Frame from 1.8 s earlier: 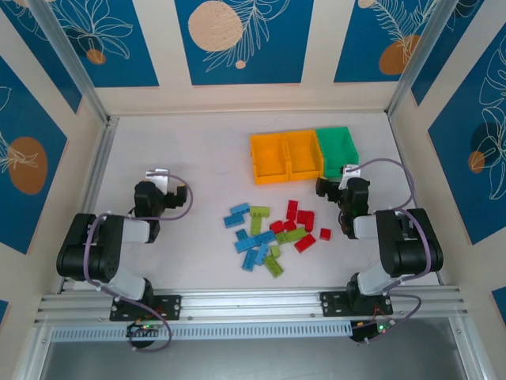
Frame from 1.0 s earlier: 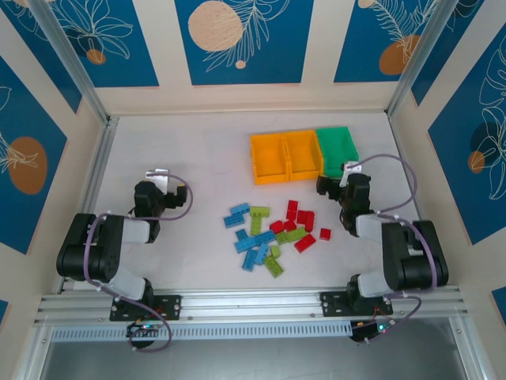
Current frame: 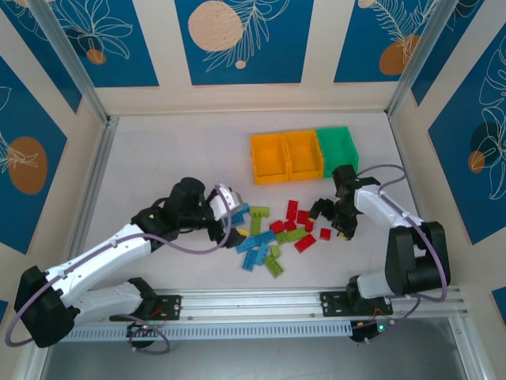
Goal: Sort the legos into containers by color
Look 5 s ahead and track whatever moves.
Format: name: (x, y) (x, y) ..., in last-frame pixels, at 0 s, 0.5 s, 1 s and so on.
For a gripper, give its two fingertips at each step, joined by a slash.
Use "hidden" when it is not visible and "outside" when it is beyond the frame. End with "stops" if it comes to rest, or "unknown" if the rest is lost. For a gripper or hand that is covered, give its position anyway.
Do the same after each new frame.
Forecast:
small square red brick: (325, 234) (320, 231) (318, 230) (319, 230) hidden hidden (327, 144) stops
robot's left gripper: (236, 203)/(247, 231) (241, 211)/(250, 239) (242, 207)/(252, 236) (241, 207)/(252, 235) (242, 206)/(253, 234) (240, 200)/(256, 226) (231, 195)/(253, 213) (232, 194)/(253, 213) (231, 196)/(251, 216) stops
robot's right gripper: (314, 220)/(337, 234) (311, 223)/(325, 231) (319, 225)/(331, 232) (312, 229)/(326, 238) (323, 220)/(329, 224) (336, 144)/(341, 148) (334, 148)/(345, 157) (306, 207)/(322, 215) (304, 218)/(312, 222) (309, 213)/(318, 218) (307, 215)/(318, 220)

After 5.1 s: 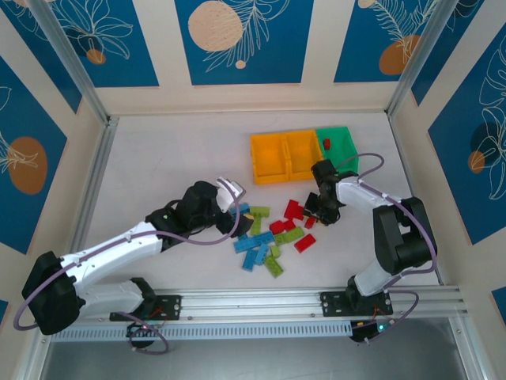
long red brick: (311, 219) (321, 207) (338, 143) hidden hidden hidden hidden hidden hidden hidden hidden
long blue brick: (240, 209) (240, 209) (240, 209) (240, 209) (240, 209) (240, 209) (240, 210) (240, 209) (242, 195) hidden (265, 152)
robot's left gripper: (230, 197)/(251, 217) (230, 197)/(250, 218) (232, 195)/(252, 216) (226, 193)/(247, 206) (230, 195)/(245, 205) (236, 202)/(247, 210) (236, 204)/(247, 212) (235, 206)/(246, 214) (243, 189)/(249, 193) (270, 145)/(278, 148) (262, 137)/(274, 142)
robot's right gripper: (308, 216)/(318, 220) (318, 210)/(324, 213) (337, 143)/(342, 145) (332, 139)/(343, 145) (296, 183)/(312, 188) (296, 186)/(313, 192) (295, 187)/(313, 192) (295, 187)/(312, 193) (295, 184)/(312, 189) (296, 177)/(314, 183) (298, 181)/(315, 188)

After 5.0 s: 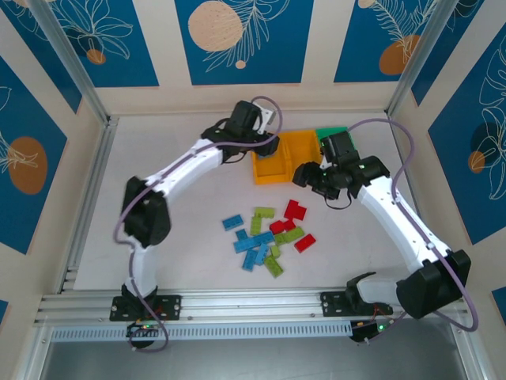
long lime green brick: (264, 212) (264, 212) (264, 212) (265, 211) hidden (302, 150) (298, 164) hidden hidden hidden hidden
long blue brick: (232, 222) (232, 222) (232, 222) (232, 222) (232, 222) (232, 222) (233, 222) (233, 219) (234, 216) (257, 180) (271, 160)
robot's left gripper: (262, 137)/(275, 142) (220, 176)/(230, 189) (211, 191)/(223, 212) (211, 188)/(226, 217) (210, 188)/(227, 215) (201, 195)/(224, 214) (213, 205)/(233, 219) (226, 215)/(239, 222) (230, 216)/(235, 219) (266, 138)/(272, 140) (265, 138)/(276, 141)
robot's right gripper: (298, 180)/(315, 188) (273, 210)/(290, 213) (250, 210)/(276, 210) (258, 211)/(273, 210) (294, 144)/(310, 148) (294, 142)/(312, 148) (299, 151)/(321, 159) (297, 173)/(320, 180) (293, 169)/(316, 176) (292, 166)/(315, 174) (296, 174)/(319, 183)

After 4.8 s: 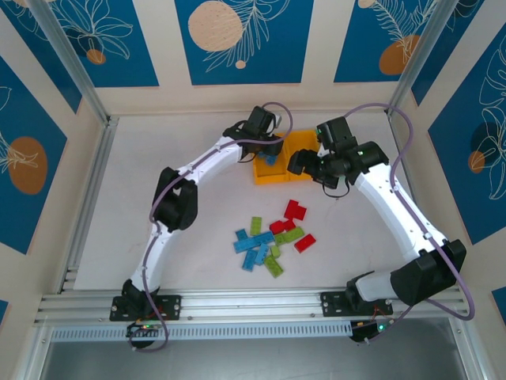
square red brick: (300, 213) (300, 213) (300, 214) (306, 212) (313, 209) (326, 179) (333, 149) (330, 152) hidden hidden hidden
long blue brick: (271, 158) (270, 164) (268, 169) stops
long lime green brick: (256, 226) (256, 226) (256, 226) (256, 226) (256, 226) (256, 226) (256, 226) (256, 226) (256, 226) (253, 225) (263, 202)
robot's left gripper: (266, 141)/(277, 144) (243, 134)/(255, 139) (219, 175)/(233, 187) (220, 172)/(239, 189) (221, 171)/(242, 191) (223, 179)/(242, 202) (225, 184)/(245, 205) (219, 198)/(243, 208) (244, 216)/(263, 222) (247, 220)/(260, 224) (252, 218)/(255, 219)
robot's right gripper: (294, 168)/(317, 177) (297, 193)/(320, 202) (294, 213)/(309, 219) (303, 218)/(313, 223) (310, 203)/(326, 211) (322, 189)/(329, 193) (332, 139)/(343, 145) (318, 148)/(335, 159) (301, 187)/(320, 197) (303, 188)/(323, 197) (306, 188)/(325, 196)

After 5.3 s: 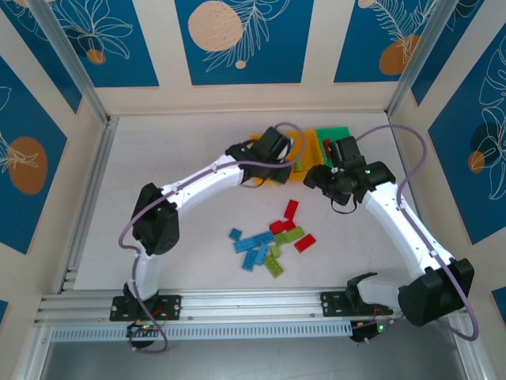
long lime green brick: (279, 177) (297, 168) (304, 164) (304, 164) (304, 164) (304, 164) (304, 164) (304, 164) hidden hidden hidden
small square blue brick: (235, 234) (235, 234) (235, 234) (235, 234) (235, 234) (235, 234) hidden (261, 165) stops
robot's left gripper: (283, 173)/(286, 174) (311, 143)/(314, 145) (303, 128)/(310, 133) (233, 152)/(242, 162) (196, 210)/(205, 245) (202, 215)/(210, 249) (216, 202)/(230, 231) (219, 204)/(235, 229) (233, 226)/(242, 248) (234, 237)/(241, 252) (236, 239)/(240, 247)
robot's right gripper: (311, 182)/(331, 192) (319, 179)/(339, 191) (315, 186)/(335, 198) (259, 210)/(280, 212) (231, 238)/(248, 225) (235, 229)/(242, 224) (265, 145)/(273, 145) (266, 149)/(282, 148) (285, 180)/(303, 182) stops

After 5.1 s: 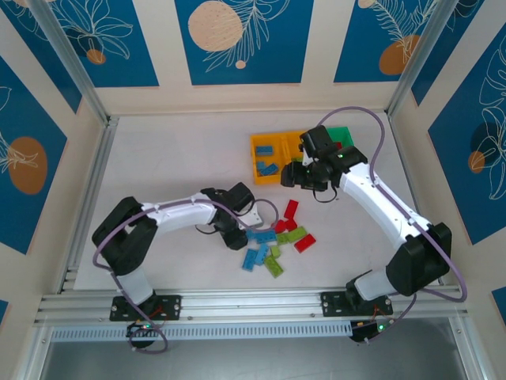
long red brick: (291, 210) (291, 210) (291, 210) (291, 210) (296, 205) (302, 199) (335, 145) (337, 158) stops
long blue brick: (246, 237) (274, 157) (268, 161) stops
robot's left gripper: (236, 237)/(241, 245) (265, 154)/(271, 161) (263, 142)/(274, 151) (231, 150)/(242, 166) (222, 187)/(231, 207) (243, 203)/(245, 236) (253, 200)/(258, 233) (250, 191)/(258, 225) (250, 193)/(258, 226) (248, 198)/(255, 231) (248, 198)/(255, 231)
robot's right gripper: (286, 181)/(305, 183) (291, 172)/(310, 177) (295, 177)/(313, 183) (288, 204)/(307, 211) (284, 212)/(299, 215) (299, 198)/(307, 201) (333, 144)/(341, 148) (335, 151)/(350, 160) (296, 214)/(316, 222) (290, 219)/(305, 221) (284, 222)/(300, 223)

